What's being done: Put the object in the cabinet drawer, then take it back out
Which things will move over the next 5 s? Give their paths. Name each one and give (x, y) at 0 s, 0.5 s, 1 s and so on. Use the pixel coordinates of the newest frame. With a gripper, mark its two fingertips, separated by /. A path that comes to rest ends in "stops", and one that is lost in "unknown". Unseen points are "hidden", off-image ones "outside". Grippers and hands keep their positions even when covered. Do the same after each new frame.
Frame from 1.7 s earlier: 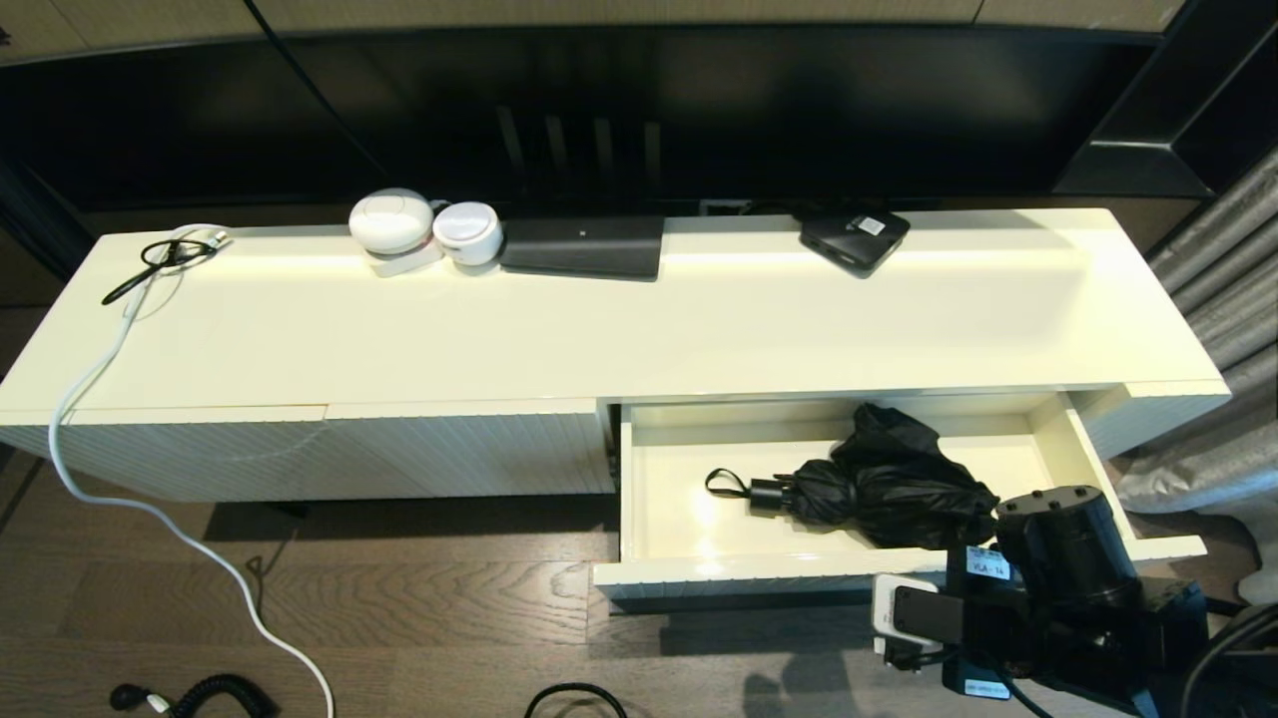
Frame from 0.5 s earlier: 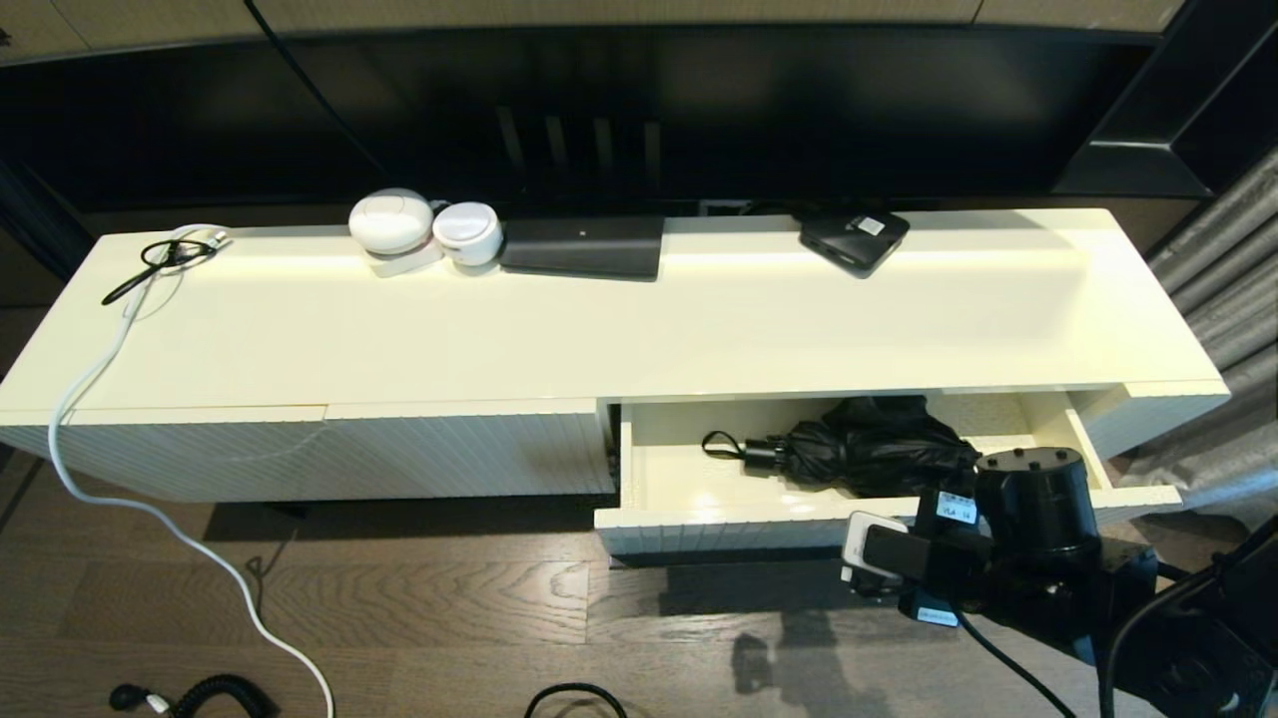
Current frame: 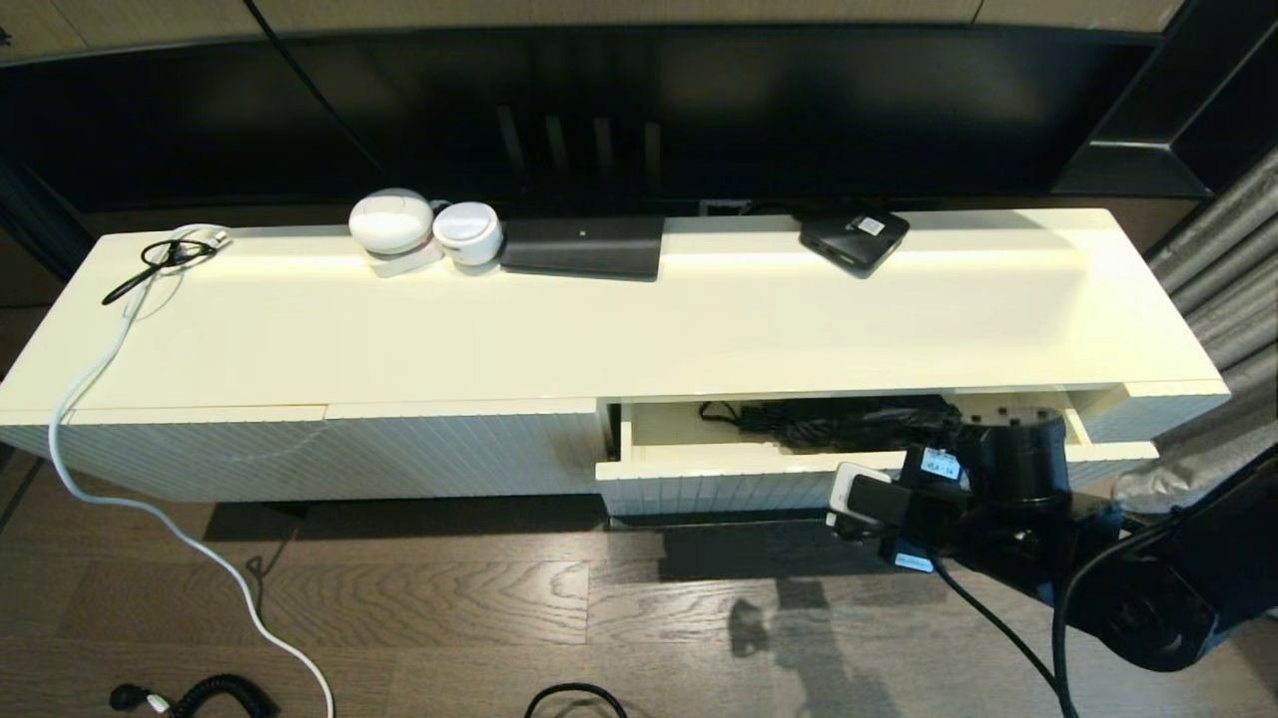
cream cabinet drawer: (859, 435) (851, 407) (848, 393) stops
black folding umbrella: (859, 413) (849, 383) hidden hidden hidden hidden hidden hidden hidden hidden hidden
robot's right gripper: (862, 484)/(862, 482) (858, 446)/(858, 444) (858, 426)/(859, 424) (876, 440)/(876, 438) (978, 537)/(978, 535) (1164, 714)/(1164, 711) outside (1160, 694)/(1160, 691) (983, 535)/(983, 533) (914, 510)/(914, 507) (913, 575)/(907, 510)

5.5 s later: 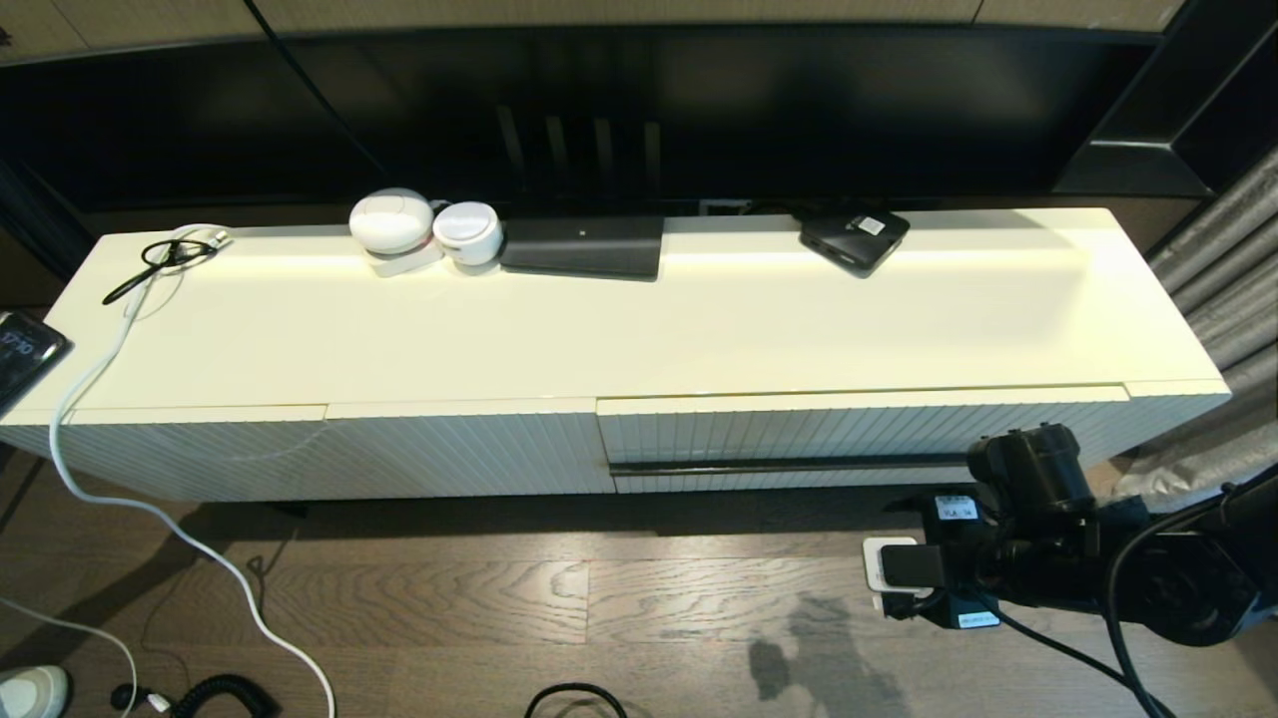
cream cabinet drawer: (847, 389) (847, 389) (847, 389) (847, 389) (847, 389) (847, 389) (847, 389) (847, 389) (850, 402) (855, 423) (859, 438)
black folding umbrella: hidden hidden hidden hidden hidden hidden hidden hidden (849, 385) (854, 401) (860, 416)
black smartphone: (8, 367) (18, 368) (27, 370) stops
robot's right gripper: (899, 598)/(889, 511) (883, 593)/(875, 504) (872, 576)/(868, 489) (862, 567)/(859, 483) (852, 552)/(851, 470) (846, 539)/(847, 459) (843, 537)/(845, 459) (845, 544)/(845, 466) (851, 568)/(849, 488) (865, 597)/(861, 513) (883, 625)/(875, 534)

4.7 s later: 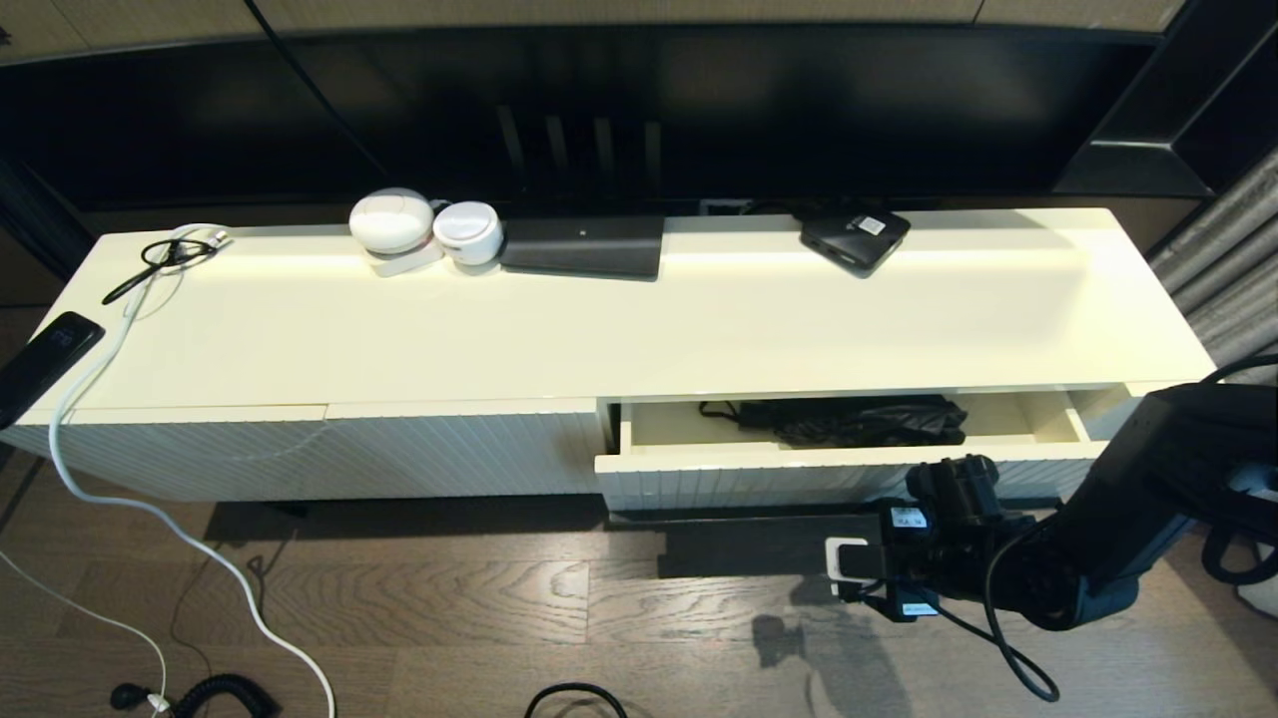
cream cabinet drawer: (857, 431) (860, 442) (861, 443) (861, 443) (861, 443) (861, 443) (861, 443) (861, 443) (861, 443) (862, 449) (866, 464)
black folding umbrella: (857, 409) (862, 420) (863, 421) (863, 421) (863, 421) (863, 421) (863, 421) (863, 421) (863, 421) (864, 429) (869, 446)
robot's right gripper: (870, 606)/(864, 520) (887, 631)/(879, 539) (906, 635)/(898, 537) (1001, 646)/(993, 557) (1153, 684)/(1152, 681) (1050, 562)/(1049, 559) (941, 460)/(941, 458) (914, 441)/(914, 439) (909, 440)/(909, 438) (915, 456)/(915, 454) (922, 485)/(922, 483)

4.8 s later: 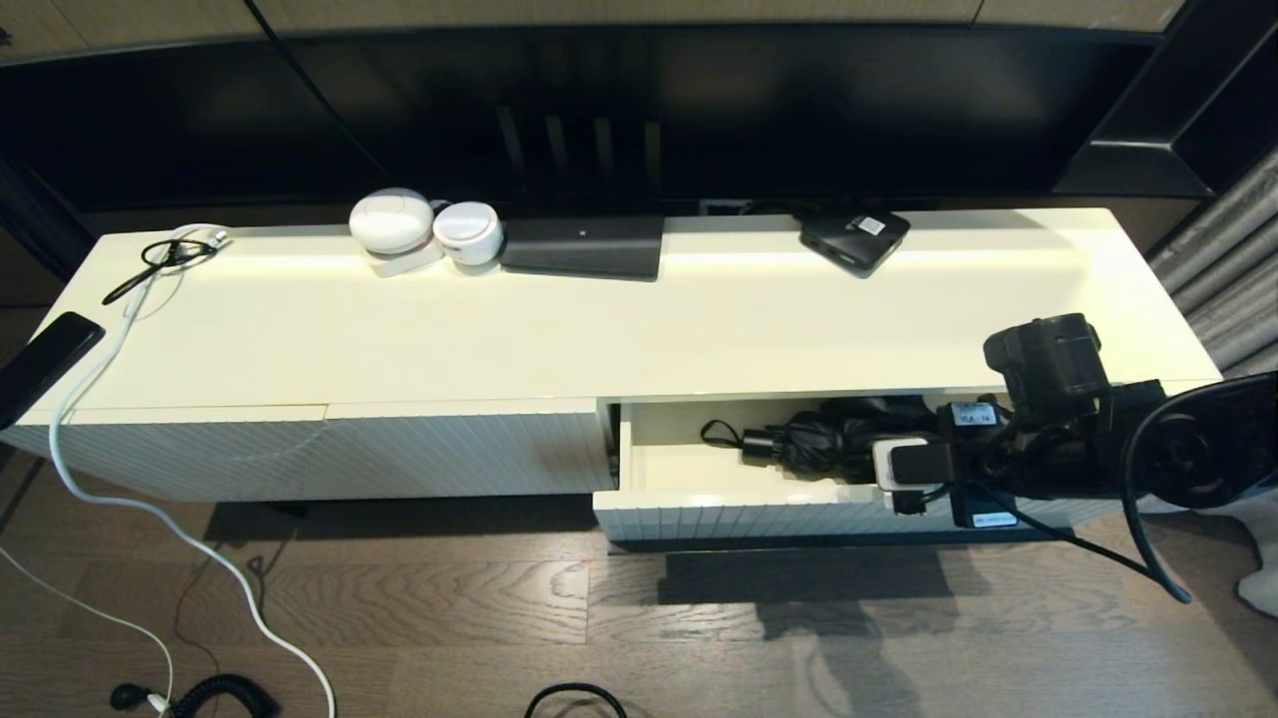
cream cabinet drawer: (865, 457) (868, 474) (872, 492) (875, 504) (877, 515) stops
black folding umbrella: (867, 439) (872, 457) (878, 476) (881, 489) (885, 502) stops
robot's right gripper: (917, 470)/(917, 468) (933, 512)/(933, 510) (947, 550)/(947, 548) (958, 583)/(958, 580) (974, 606)/(974, 603) (986, 574)/(985, 571) (1000, 513)/(999, 511) (953, 490)/(950, 473) (951, 513)/(937, 445) (946, 522)/(929, 438) (934, 529)/(916, 442)

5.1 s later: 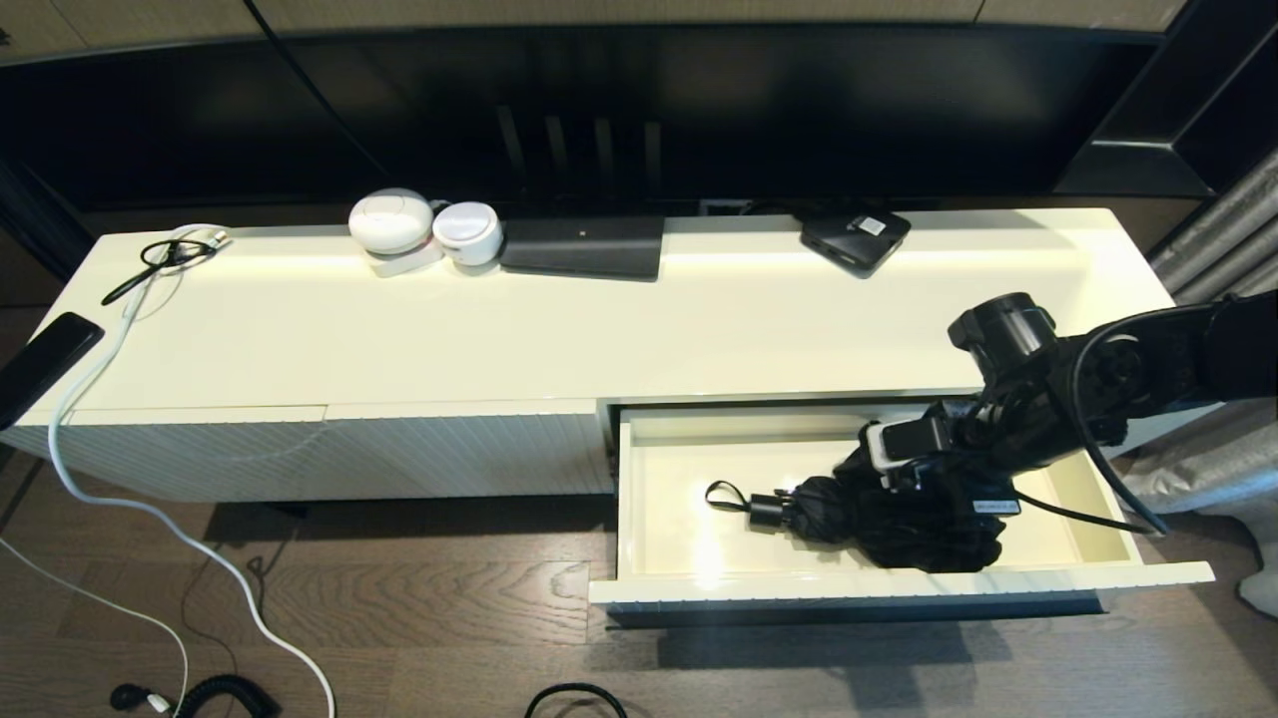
black folding umbrella: (887, 509) (887, 509) (887, 509) (886, 508) (886, 506) (897, 502) (929, 479) (943, 385) (918, 327) (881, 295) (883, 296)
robot's right gripper: (933, 528)/(916, 442) (928, 526)/(911, 440) (919, 533)/(903, 449) (917, 536)/(902, 462) (910, 504)/(908, 496) (928, 500)/(928, 498) (976, 485)/(976, 482) (1021, 405)/(1021, 402) (972, 297)/(973, 294) (930, 296)/(931, 293) (926, 333)/(942, 277)

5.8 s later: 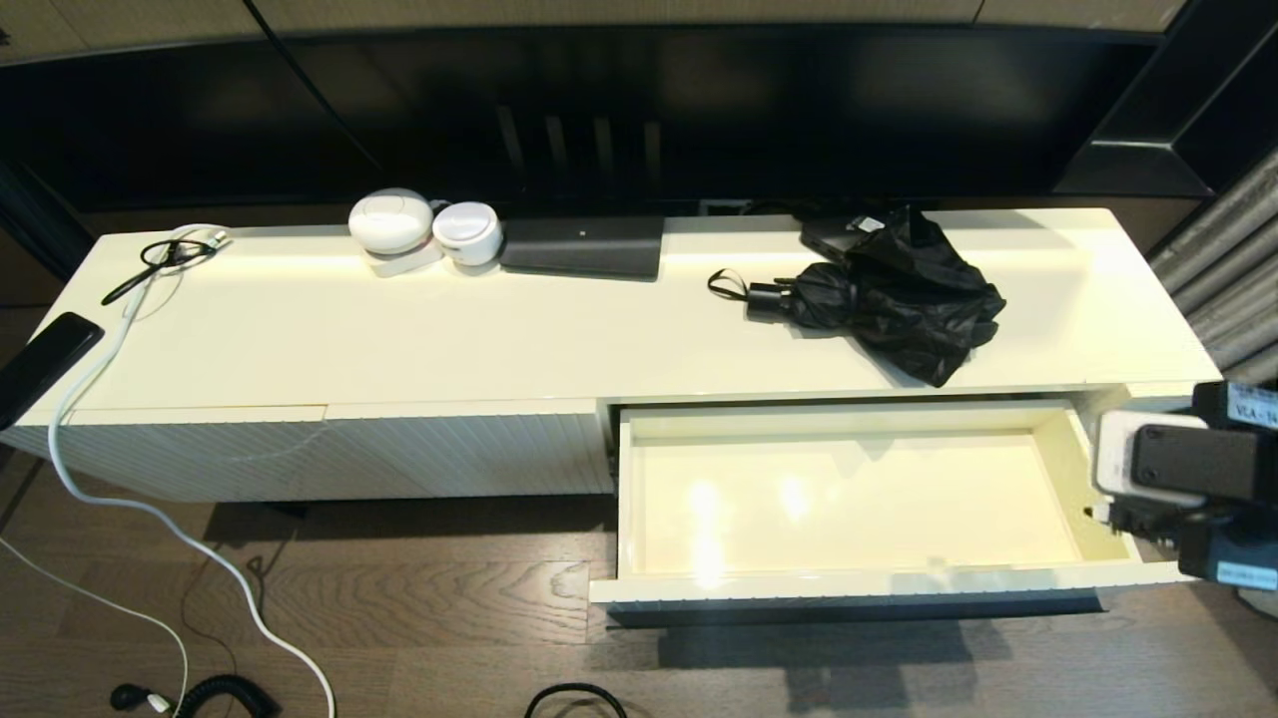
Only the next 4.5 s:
cream cabinet drawer: (879, 521) (879, 521) (879, 521) (876, 508) (873, 494) (870, 479) (865, 462) (858, 437) (851, 408) (847, 391)
robot's right gripper: (1091, 510)/(1100, 437) (1117, 620)/(1117, 617) (1022, 628)/(1023, 626) (919, 598)/(919, 596) (909, 588)/(910, 585) (904, 555)/(904, 553) (889, 526)/(889, 524) (872, 494)/(873, 492) (861, 454)/(861, 452) (859, 430)/(860, 428)

